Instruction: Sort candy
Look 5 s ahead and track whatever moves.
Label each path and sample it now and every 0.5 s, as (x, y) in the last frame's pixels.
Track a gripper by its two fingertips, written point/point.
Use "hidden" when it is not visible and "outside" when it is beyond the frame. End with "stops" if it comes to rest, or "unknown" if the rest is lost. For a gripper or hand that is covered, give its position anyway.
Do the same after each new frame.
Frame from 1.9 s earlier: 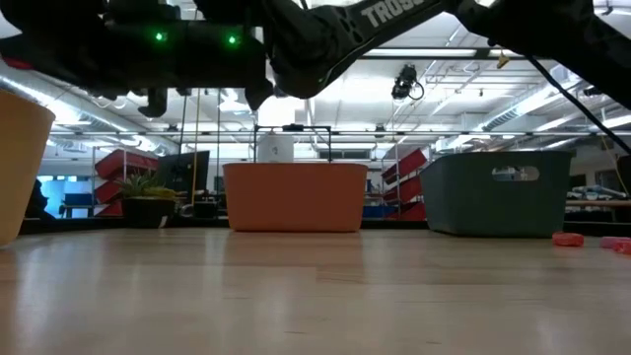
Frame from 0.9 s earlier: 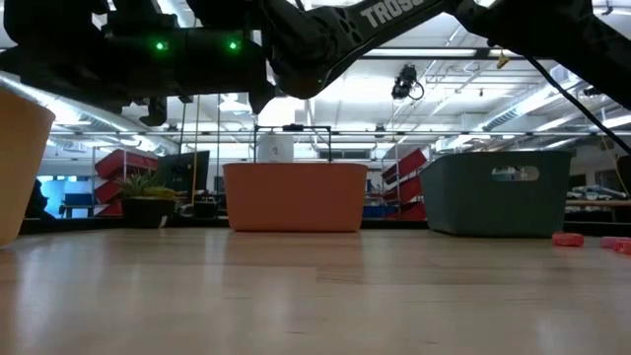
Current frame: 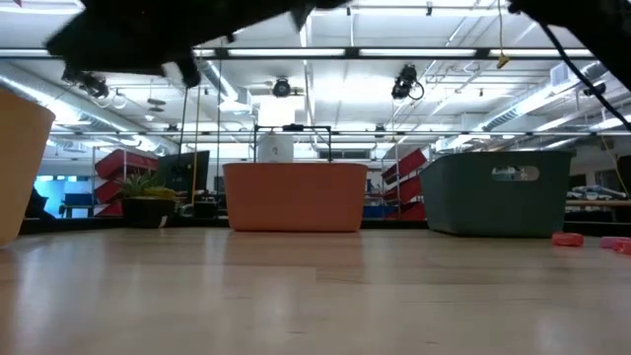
robot's right gripper: (50, 47)/(66, 58) (182, 65)/(187, 77) (262, 108)/(264, 116) (309, 72)/(309, 77) (345, 54)/(346, 57) (439, 96)/(439, 99) (514, 129)/(513, 133) (554, 152)/(552, 155) (588, 210)/(579, 205) (583, 226)/(576, 217) (583, 258)/(582, 250)

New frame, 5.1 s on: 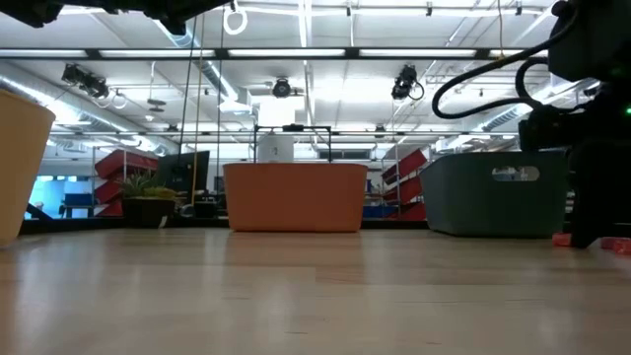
red wrapped candy: (568, 240) (565, 240) (535, 219) (506, 199) (413, 88) (319, 36) (222, 9) (133, 5) (84, 32) (45, 66) hidden
robot's right gripper: (580, 255)/(580, 248) (566, 254)/(568, 251) (566, 254)/(567, 253) (524, 218)/(525, 219) (397, 79)/(397, 84) (317, 48)/(317, 53) (216, 3)/(217, 8) outside/(131, 5) (64, 37)/(68, 41) (20, 71)/(24, 76) (19, 72)/(32, 86)

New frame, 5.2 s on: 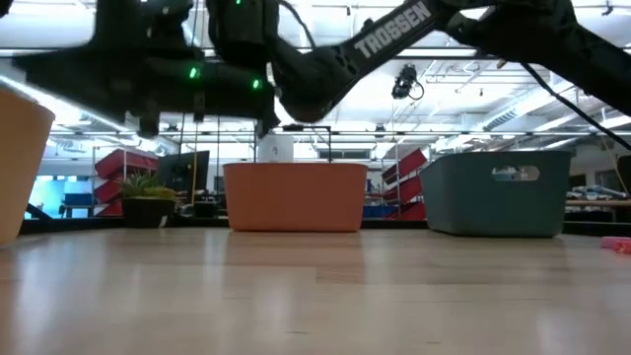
orange wrapped candy: (625, 248) (625, 248) (625, 248) (625, 248) (625, 248) (625, 248) (625, 248) (625, 248) (626, 248) (627, 248) (581, 228)
robot's right gripper: (25, 58)/(37, 72) outside outside/(242, 21) (338, 76)/(328, 94) (479, 152)/(475, 160) outside/(623, 211) outside/(627, 237) outside outside outside (613, 246)/(604, 244)

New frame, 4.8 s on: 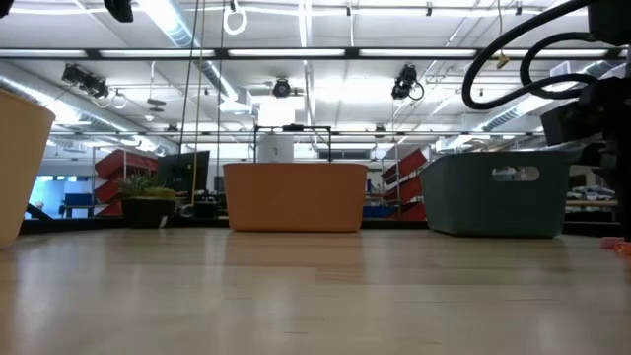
orange wrapped candy: (626, 248) (509, 191) (366, 97) (256, 46) (159, 19) (80, 8) (35, 19) (30, 42) (35, 74) (38, 88) hidden
robot's right gripper: outside (513, 199)/(508, 200) (338, 60)/(337, 65) (251, 53)/(253, 58) (166, 25)/(169, 31) (76, 3)/(82, 9) (27, 17)/(34, 24) (27, 43)/(34, 50) (34, 82)/(41, 89) stops

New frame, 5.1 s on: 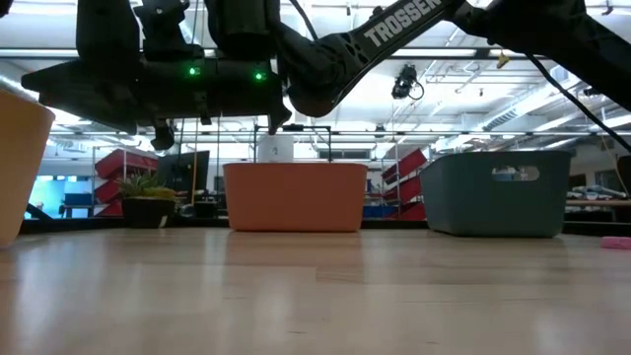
robot's right gripper: (29, 80)/(44, 93) (29, 63)/(44, 76) (110, 101)/(114, 110) (338, 175)/(329, 181) (469, 190)/(461, 192) (577, 192)/(569, 195) outside/(623, 223) (625, 224)/(616, 223) (621, 222)/(612, 222) outside outside/(623, 236)

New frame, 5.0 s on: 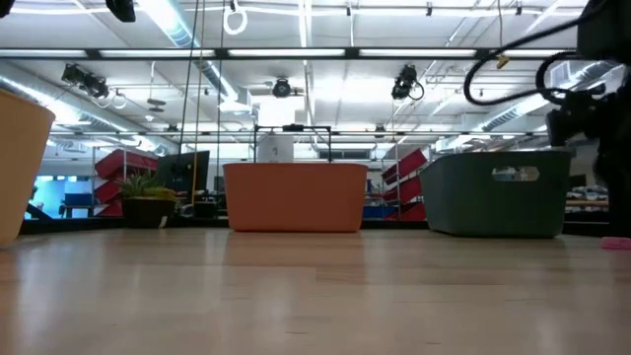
pink wrapped candy: (616, 243) (616, 243) (612, 242) (592, 233) (504, 184) (361, 101) (223, 32) (101, 21) (45, 21) (38, 27) (41, 35)
robot's right gripper: outside/(623, 236) (629, 260)/(617, 252) (618, 258)/(615, 254) (619, 253)/(618, 252) (505, 184)/(505, 186) (381, 103)/(381, 107) (217, 31)/(218, 35) (90, 23)/(93, 27) (32, 23)/(37, 28) (35, 30)/(40, 34) (42, 36)/(46, 39)

